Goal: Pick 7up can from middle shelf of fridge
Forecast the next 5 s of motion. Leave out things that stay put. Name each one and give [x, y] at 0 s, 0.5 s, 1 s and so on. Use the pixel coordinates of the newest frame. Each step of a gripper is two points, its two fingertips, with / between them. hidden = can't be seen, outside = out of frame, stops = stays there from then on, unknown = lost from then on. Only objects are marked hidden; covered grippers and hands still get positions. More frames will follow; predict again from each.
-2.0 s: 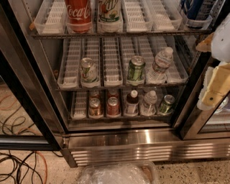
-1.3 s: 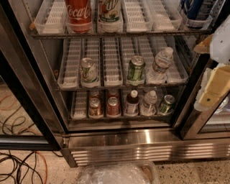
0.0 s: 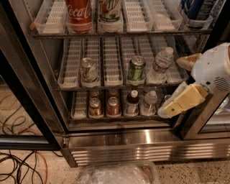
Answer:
yellow two-finger gripper: [159, 114]/[176, 61] [150, 114]/[171, 62] [142, 113]/[165, 63] [135, 114]/[160, 64] [129, 116]/[155, 68] [123, 118]/[153, 72] [116, 120]/[150, 77] [108, 120]/[146, 83] [99, 114]/[143, 84] [96, 115]/[141, 86] [86, 116]/[133, 88]

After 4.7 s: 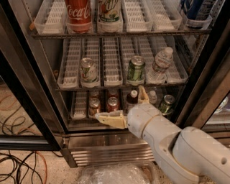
yellow two-finger gripper: [95, 115]/[141, 86] [82, 116]/[129, 88] [68, 117]/[117, 90] [56, 117]/[107, 91] [54, 117]/[105, 91] [51, 117]/[102, 91] [50, 112]/[102, 91] [54, 106]/[107, 91] [62, 102]/[114, 92] [67, 99]/[109, 91] [82, 92]/[96, 90]

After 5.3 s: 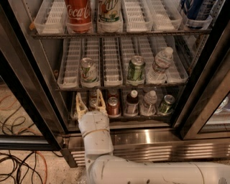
yellow two-finger gripper: [78, 93]/[98, 89] [78, 93]/[98, 89] [79, 93]/[97, 89] [76, 91]/[99, 87] [72, 90]/[101, 85] [73, 86]/[101, 81] [73, 83]/[101, 77] [74, 79]/[100, 73] [75, 75]/[99, 70] [75, 72]/[99, 68] [75, 69]/[100, 65]

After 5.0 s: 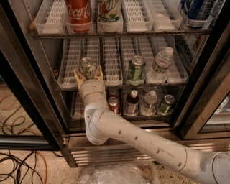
silver and green 7up can: [89, 71] [89, 71] [89, 70] [89, 70] [89, 70] [88, 67] [87, 63] [85, 63] [84, 65] [85, 70] [87, 75]
yellow two-finger gripper: [75, 69]/[100, 65] [76, 68]/[100, 65] [77, 67]/[99, 65] [77, 67]/[99, 65] [77, 67]/[100, 65] [76, 64]/[99, 61] [74, 60]/[97, 57] [71, 62]/[95, 57] [70, 64]/[95, 59] [71, 71]/[96, 64] [73, 77]/[97, 68]

